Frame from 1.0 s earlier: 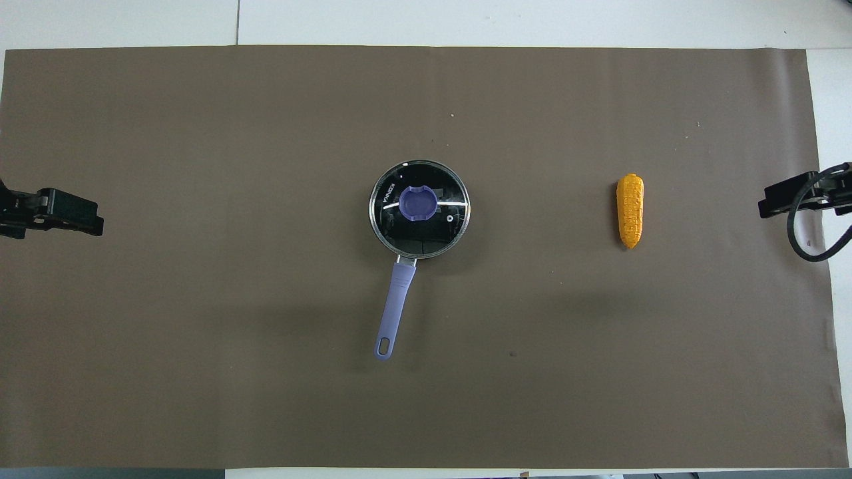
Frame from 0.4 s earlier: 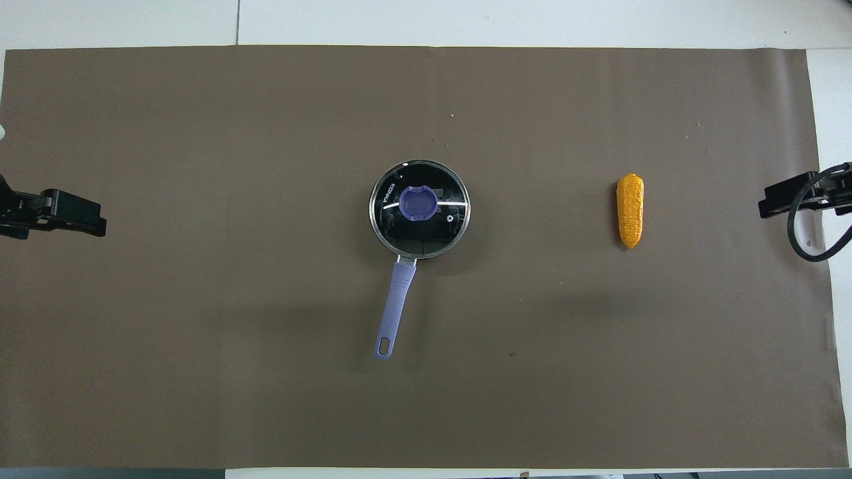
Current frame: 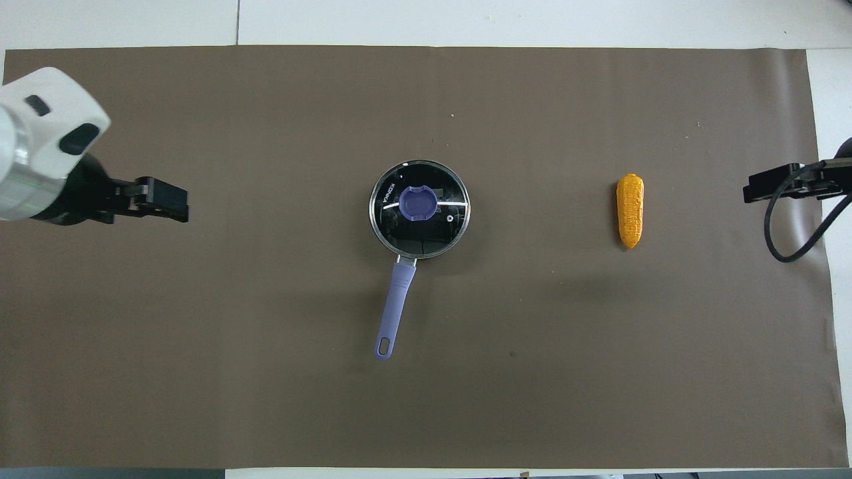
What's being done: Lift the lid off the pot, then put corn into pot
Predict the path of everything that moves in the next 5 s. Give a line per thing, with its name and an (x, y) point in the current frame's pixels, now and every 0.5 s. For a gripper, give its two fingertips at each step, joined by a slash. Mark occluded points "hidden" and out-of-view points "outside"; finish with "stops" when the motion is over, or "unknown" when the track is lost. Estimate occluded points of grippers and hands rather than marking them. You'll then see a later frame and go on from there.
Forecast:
glass lid with purple knob: (419, 209) (419, 209) (419, 209) (419, 209) (419, 209) (419, 209) (419, 209) (426, 210) (389, 202) (213, 184) (137, 214)
yellow corn cob: (630, 210) (630, 210) (630, 210) (629, 210) (630, 206) (621, 200) (612, 198) (614, 192) (603, 184) (496, 197) hidden
robot's left gripper: (179, 213)/(109, 215) (399, 180)/(342, 182) (432, 184)/(377, 183) (438, 188)/(385, 186) (441, 196)/(389, 193) (440, 199)/(397, 196) (437, 199)/(400, 197) (437, 199)/(401, 197) (420, 192)/(379, 193) (210, 151)/(167, 160) (117, 202)/(81, 209)
robot's right gripper: (817, 191)/(749, 195) (705, 189)/(654, 190) (655, 202)/(610, 202) (645, 208)/(613, 208) (637, 210)/(618, 211) (630, 191)/(609, 193) (624, 193)/(603, 194) (626, 189)/(605, 188) (615, 184)/(593, 182) (519, 187)/(495, 184) (439, 198)/(417, 194)

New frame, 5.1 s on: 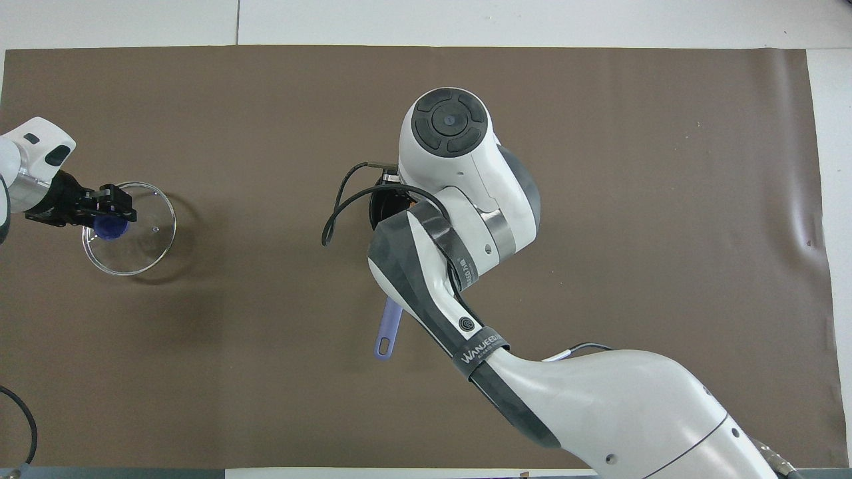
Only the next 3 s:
glass lid with purple knob: (129, 229) (144, 241) stops
robot's left gripper: (129, 215)/(95, 222) (145, 229)/(113, 236) (150, 227)/(103, 234) (115, 192)/(58, 197) (91, 203)/(24, 206) (85, 229)/(16, 231) (92, 223)/(21, 223)
robot's right gripper: (436, 200)/(414, 196) (430, 215)/(409, 211) (437, 216)/(408, 211) (494, 181)/(437, 171) (743, 164)/(672, 160) (836, 212)/(760, 218) (834, 223)/(764, 224)

